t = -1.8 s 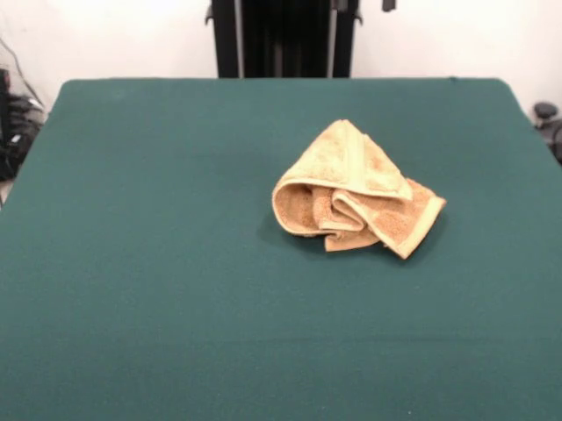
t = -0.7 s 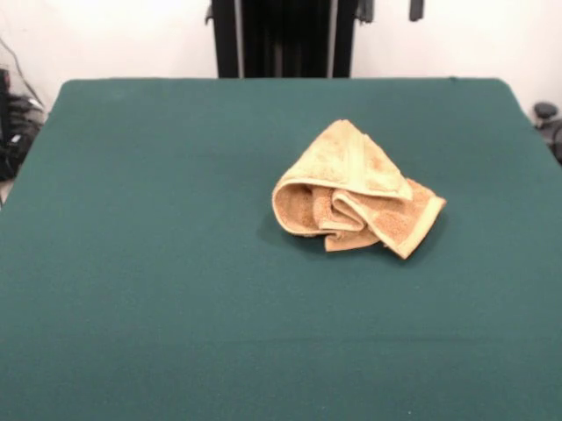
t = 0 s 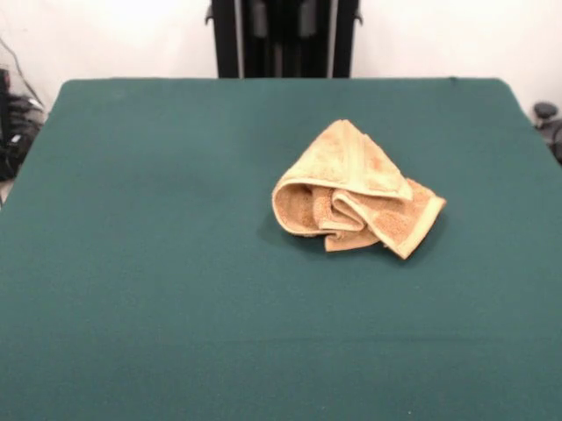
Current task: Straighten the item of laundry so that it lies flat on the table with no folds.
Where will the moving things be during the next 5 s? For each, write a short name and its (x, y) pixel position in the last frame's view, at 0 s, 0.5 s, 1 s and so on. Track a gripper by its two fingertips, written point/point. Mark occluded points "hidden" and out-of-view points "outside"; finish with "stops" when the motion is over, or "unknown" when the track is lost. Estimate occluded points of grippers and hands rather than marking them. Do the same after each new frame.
gripper: (293, 40)/(259, 40) (285, 65)/(253, 67) (284, 54)/(252, 57) (223, 80)/(192, 82) (230, 109)/(201, 111) (281, 145)/(249, 149) (311, 136)/(277, 138) (309, 137)/(273, 138) (308, 164)/(274, 165) (316, 189)/(286, 190) (322, 199)/(307, 200)

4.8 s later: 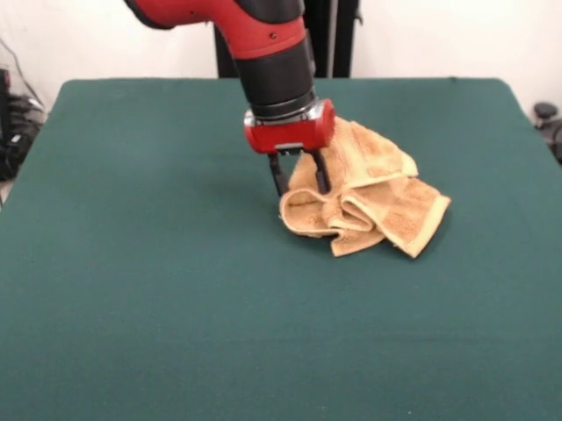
orange towel: (360, 192) (363, 192) (369, 195) (371, 195) (371, 195) (370, 195) (367, 196) (363, 196) stops
gripper: (325, 194)/(295, 196) (318, 201)/(318, 201) (337, 198)/(337, 198) (348, 187)/(342, 188) (353, 188)/(320, 189) (348, 190)/(315, 191) (321, 205)/(289, 204) (305, 211)/(273, 212) (299, 221)/(266, 223) (298, 222)/(266, 223) (299, 217)/(267, 217)

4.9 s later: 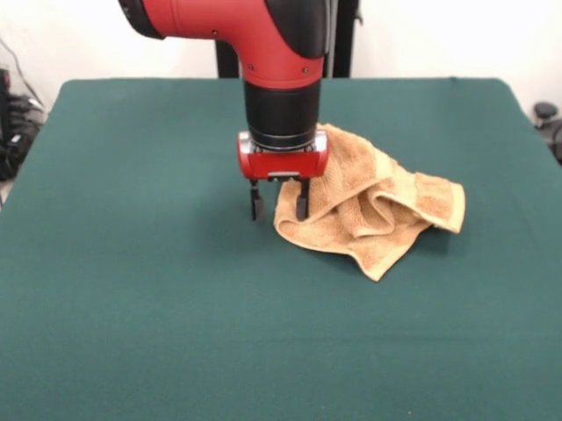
orange towel: (360, 198) (359, 197) (359, 197) (359, 197) (359, 198) (355, 201) (349, 204) stops
gripper: (299, 217)/(267, 217) (315, 191)/(282, 190) (344, 171)/(310, 169) (384, 153)/(350, 150) (391, 160)/(358, 156) (350, 209)/(317, 206) (296, 246)/(263, 245) (282, 246)/(249, 244) (283, 244)/(252, 240) (285, 244)/(255, 240) (291, 242)/(262, 238)

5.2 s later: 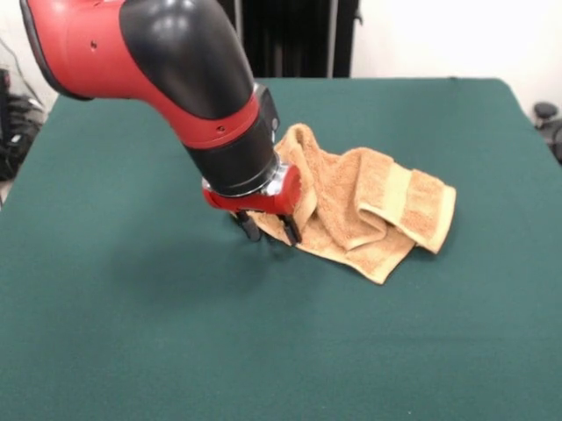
orange towel: (345, 203) (347, 202) (355, 196) (358, 192) (352, 191) (353, 191) (353, 190) (352, 189) (351, 189) (348, 189) (343, 189)
gripper: (294, 241)/(265, 237) (302, 234)/(272, 231) (322, 217)/(290, 215) (313, 212)/(282, 211) (312, 214)/(281, 213) (312, 213)/(281, 212) (318, 179)/(286, 179) (319, 149)/(285, 148) (325, 148)/(292, 147) (305, 156)/(274, 155) (292, 167)/(263, 165)

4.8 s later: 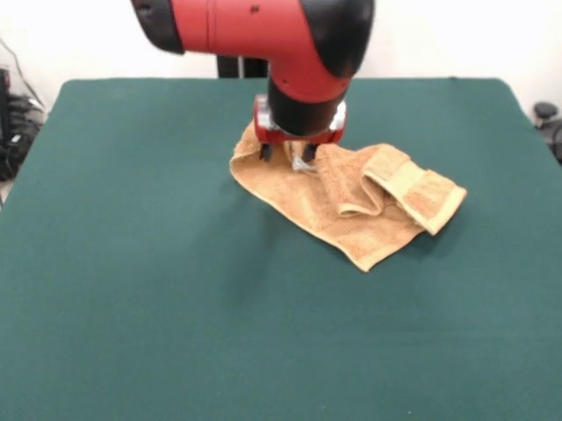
orange towel: (345, 189) (339, 189) (337, 189) (347, 189) (383, 190) (429, 181) (437, 175) (436, 172) (433, 171) (430, 168) (432, 177)
gripper: (302, 161)/(272, 160) (290, 168)/(262, 166) (291, 168)/(263, 166) (318, 166)/(290, 165) (385, 152)/(358, 154) (442, 128)/(415, 134) (500, 92)/(472, 102) (507, 82)/(478, 92) (487, 85)/(457, 95) (454, 74)/(424, 81) (437, 67)/(406, 72)

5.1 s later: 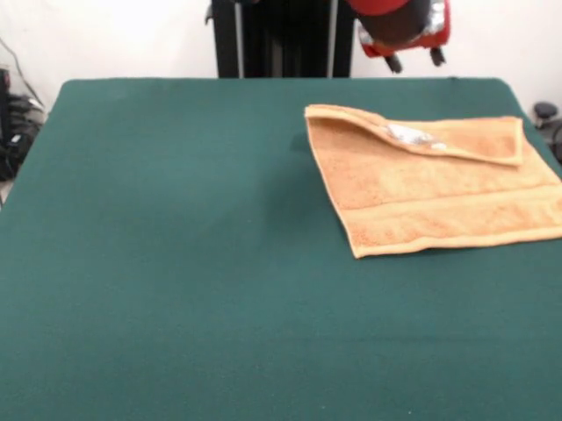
gripper: (437, 65)/(406, 70) (416, 75)/(385, 78) (371, 175)/(340, 175) (363, 235)/(328, 232) (371, 228)/(339, 224) (371, 229)/(339, 224) (370, 230)/(339, 224) (372, 227)/(341, 222) (404, 204)/(371, 200) (381, 222)/(347, 219) (345, 241)/(313, 238)

